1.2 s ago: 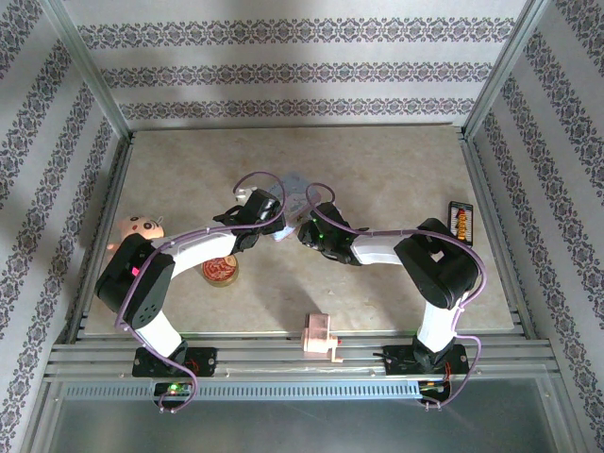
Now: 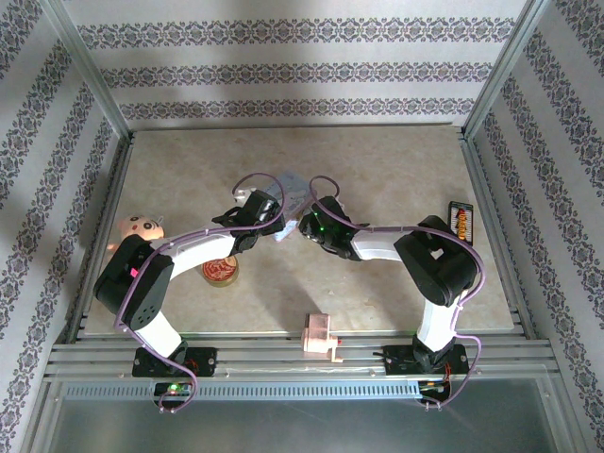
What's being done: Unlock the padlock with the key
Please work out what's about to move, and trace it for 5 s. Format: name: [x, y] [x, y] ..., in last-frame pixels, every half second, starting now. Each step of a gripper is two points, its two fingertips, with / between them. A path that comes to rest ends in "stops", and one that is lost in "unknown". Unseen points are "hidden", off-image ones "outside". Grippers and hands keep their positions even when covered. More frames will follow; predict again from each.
light blue cartoon tin box: [288, 206] [285, 210] [285, 210] [287, 208] [297, 204] [303, 204] stops
robot's left gripper: [243, 224]/[275, 217] [245, 225]/[271, 219] [242, 221]/[272, 211] [247, 217]/[275, 205] [265, 188]/[290, 177] [272, 183]/[296, 171] [222, 199]/[249, 190] [176, 228]/[207, 217] [172, 241]/[205, 233] [183, 223]/[218, 226] [190, 221]/[223, 227]
robot's right gripper: [305, 224]/[310, 227] [314, 217]/[320, 220] [334, 230]/[341, 232] [351, 245]/[358, 247] [355, 256]/[363, 256] [362, 262]/[369, 262] [359, 253]/[366, 254] [357, 253]/[364, 254] [347, 246]/[366, 246] [372, 231]/[407, 234] [386, 227]/[422, 229]

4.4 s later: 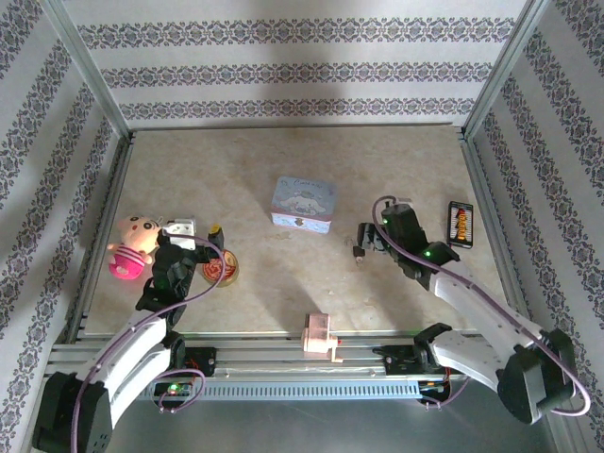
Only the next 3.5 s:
robot's left gripper: [179, 224]/[214, 225] [189, 221]/[223, 227] [193, 216]/[226, 223] [182, 213]/[215, 216] [188, 213]/[220, 217] [182, 206]/[213, 208] stops
robot's right gripper: [366, 229]/[400, 232] [386, 230]/[421, 233] [394, 228]/[429, 229] [396, 223]/[430, 225] [390, 218]/[424, 218] [391, 215]/[423, 215] [387, 205]/[418, 204] [387, 205]/[418, 204]

